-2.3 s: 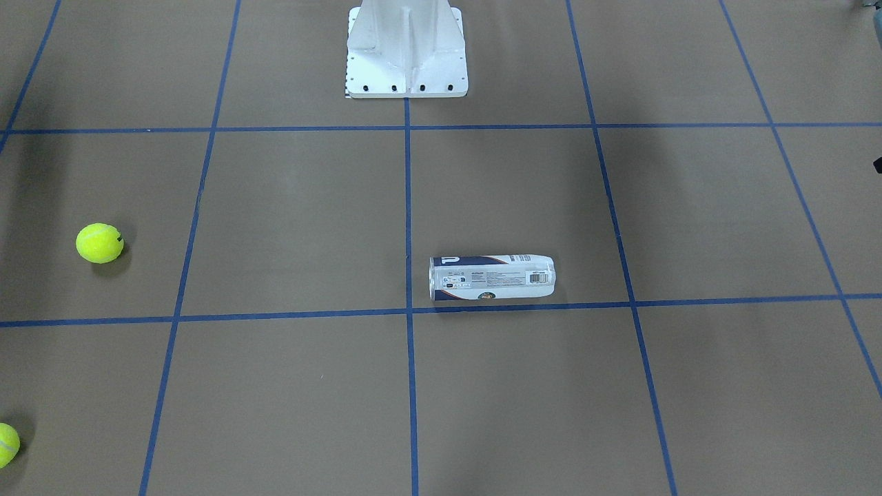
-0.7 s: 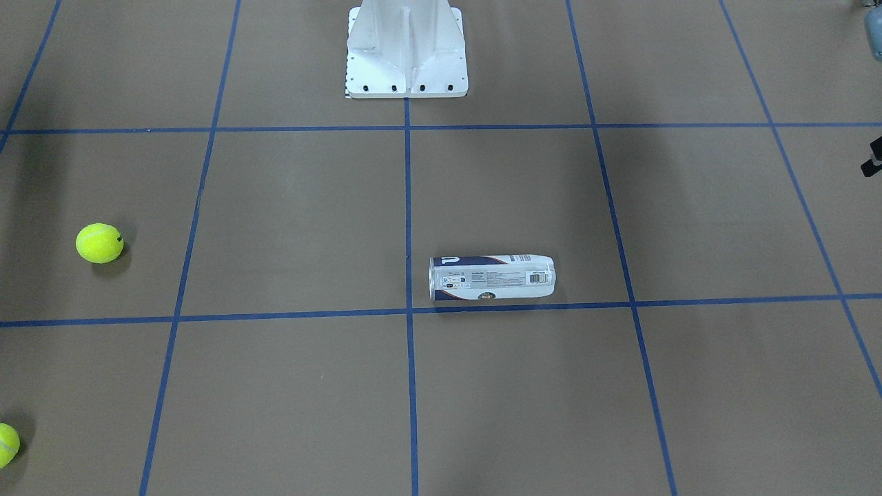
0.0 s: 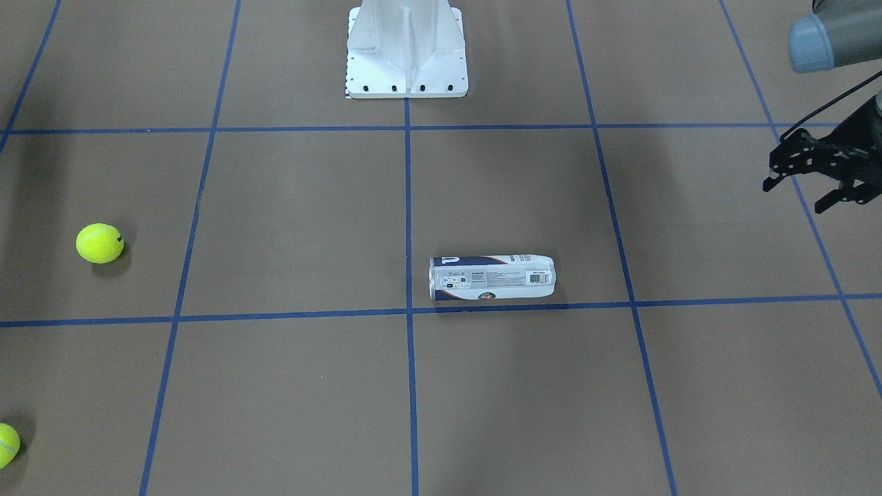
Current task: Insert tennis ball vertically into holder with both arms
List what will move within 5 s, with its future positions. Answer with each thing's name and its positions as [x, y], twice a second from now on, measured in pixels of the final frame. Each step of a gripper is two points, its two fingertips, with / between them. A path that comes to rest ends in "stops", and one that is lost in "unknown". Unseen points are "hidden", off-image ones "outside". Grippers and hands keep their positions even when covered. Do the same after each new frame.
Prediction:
robot's left gripper: [815, 210]/[765, 189] [699, 227]/[651, 191] [587, 224]/[549, 181] [503, 247]/[480, 199] [463, 279]/[453, 230] [442, 294]/[440, 245] [434, 286]/[434, 240] [428, 282]/[429, 238] [428, 286]/[428, 242] [429, 295]/[429, 251] [433, 300]/[431, 257]

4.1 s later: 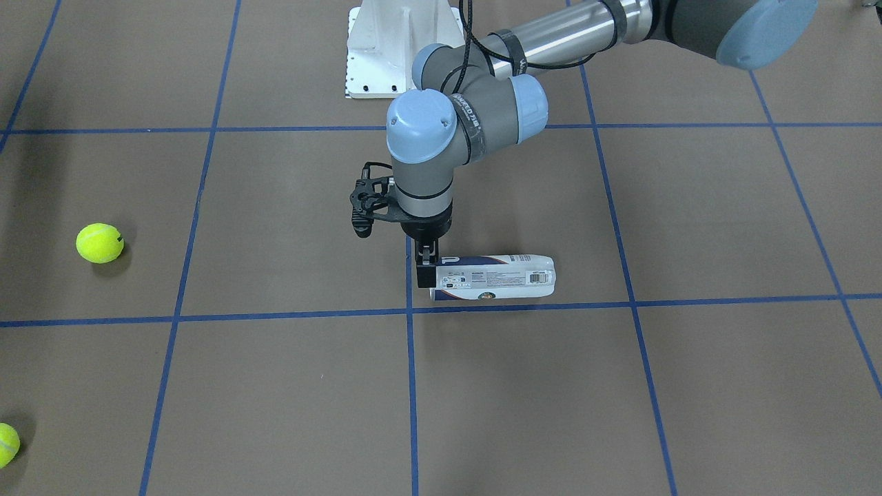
white and blue tennis ball can: [492, 277] [492, 277] [492, 277] [492, 277] [492, 277] [492, 277] [490, 278] [477, 274] [450, 264] [424, 255] [408, 246]
robot's left gripper: [427, 287]/[428, 243] [430, 297]/[430, 253] [434, 301]/[432, 258] [437, 304]/[435, 261] [438, 304]/[436, 262] [436, 306]/[433, 264] [435, 306]/[432, 266] [421, 301]/[418, 265] [384, 279]/[370, 242] [406, 270]/[373, 231] [406, 251]/[372, 211]

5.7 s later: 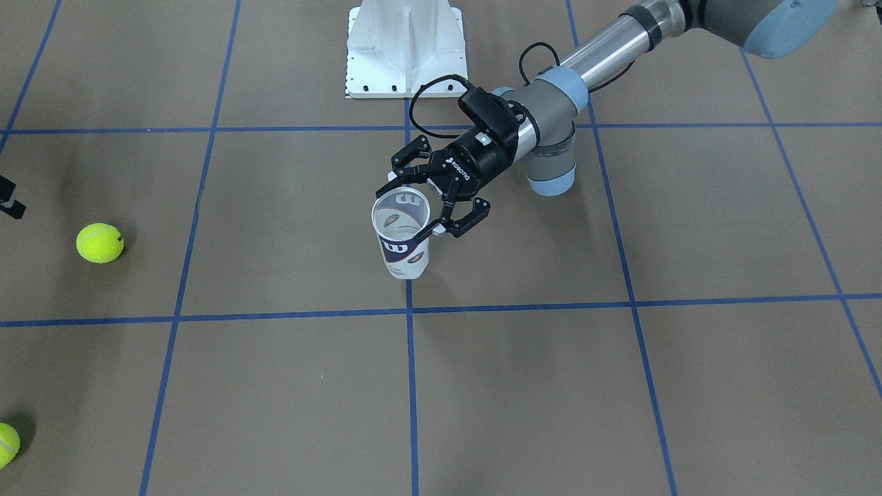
yellow tennis ball: [99, 242] [99, 242] [99, 242] [99, 242] [99, 242] [102, 242] [117, 240] [164, 233] [236, 220] [293, 202] [346, 183]
robot's left gripper: [416, 234]/[384, 197] [415, 230]/[385, 194] [414, 229]/[384, 193] [413, 228]/[383, 191] [412, 226]/[382, 190] [413, 227]/[382, 189] [409, 225]/[379, 188] [407, 224]/[377, 187] [414, 221]/[383, 184] [408, 209]/[379, 174] [407, 205]/[377, 169]
robot's right gripper: [58, 216]/[3, 218] [94, 218]/[41, 218] [119, 227]/[66, 227] [126, 230]/[73, 230] [131, 239]/[79, 239] [130, 244]/[89, 244] [139, 239]/[101, 239] [187, 243]/[148, 238] [258, 230]/[219, 221] [341, 201]/[302, 191] [402, 183]/[362, 175]

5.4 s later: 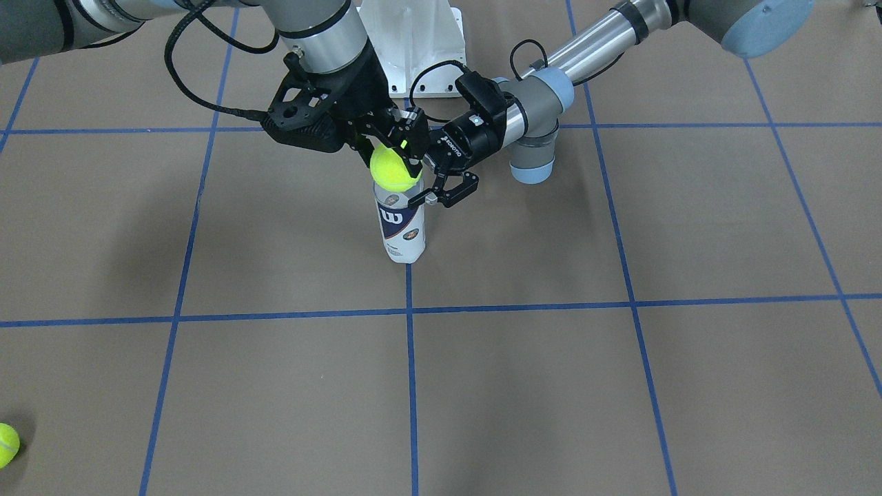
yellow tennis ball: [394, 167] [398, 166] [400, 166] [400, 169] [400, 182] [400, 198] hidden hidden hidden hidden hidden
robot's left gripper: [407, 204]/[377, 167] [408, 206]/[378, 167] [409, 207]/[378, 168] [409, 208]/[379, 170] [408, 208]/[379, 171] [408, 207]/[378, 171] [408, 207]/[379, 170] [409, 207]/[379, 171] [416, 212]/[384, 176] stops
robot's right gripper: [416, 175]/[377, 167] [422, 172]/[384, 165] [420, 175]/[383, 167] [421, 177]/[384, 169] [419, 179]/[382, 171] [423, 179]/[370, 167] [389, 184]/[338, 171] [298, 227]/[246, 212] [214, 260]/[157, 246] [152, 283]/[91, 269] [49, 329]/outside

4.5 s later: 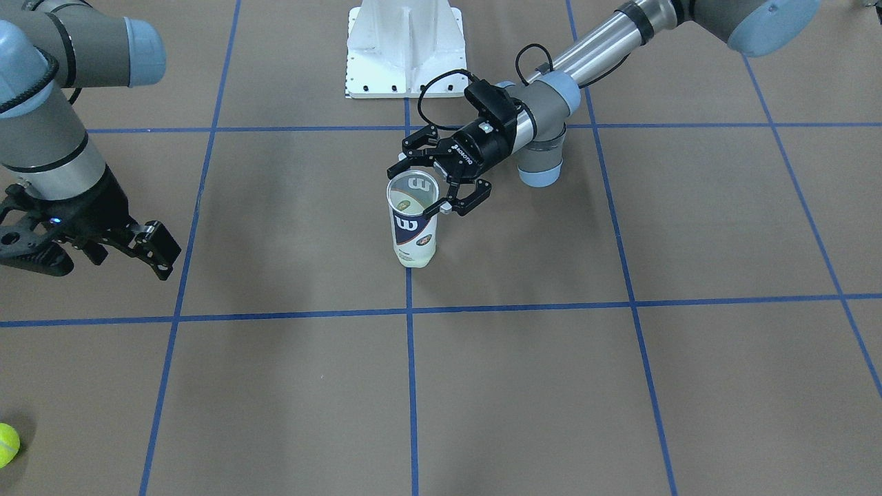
yellow tennis ball: [1, 445] [1, 445] [1, 445] [1, 445] [1, 445] [1, 445] [4, 435] [7, 424] [103, 353] [244, 257] [363, 181]
robot's right gripper: [153, 282]/[92, 268] [50, 329]/outside [11, 399]/outside [1, 444]/outside [14, 453]/outside [24, 453]/outside [19, 452]/outside [37, 432]/[5, 409] [222, 286]/[193, 265] [350, 208]/[319, 191] [406, 180]/[373, 166]

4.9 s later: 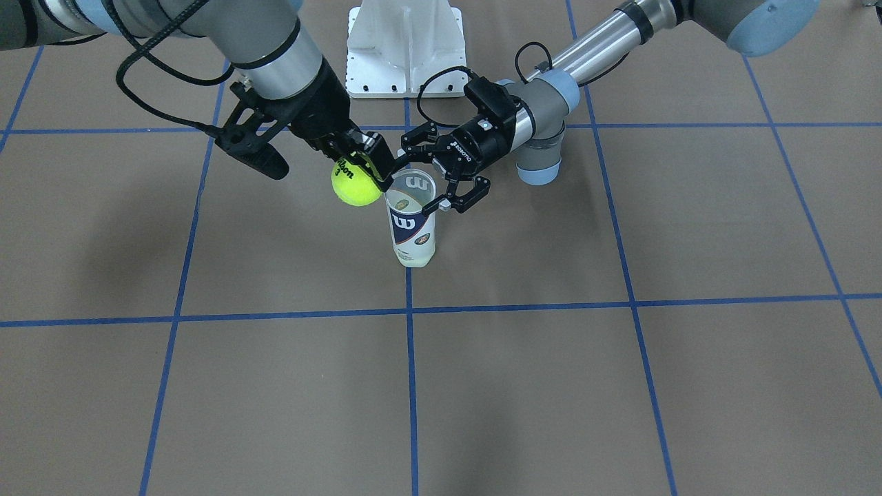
yellow tennis ball: [358, 180] [382, 184] [405, 188] [411, 199] [413, 212] [415, 220] stops
robot's left gripper: [421, 211]/[387, 173] [421, 211]/[388, 173] [421, 211]/[388, 173] [421, 211]/[387, 173] [449, 200]/[411, 159] [540, 170]/[496, 130] [631, 205]/[576, 174] [682, 272]/[624, 247] [744, 300]/[688, 280] [804, 262]/[757, 252] [872, 255]/[817, 249]
robot's right gripper: [398, 184]/[365, 169] [429, 177]/[395, 163] [438, 181]/[399, 165] [442, 179]/[394, 159] [426, 191]/[377, 169] [288, 231]/[242, 209] [110, 262]/[56, 248] outside outside outside outside

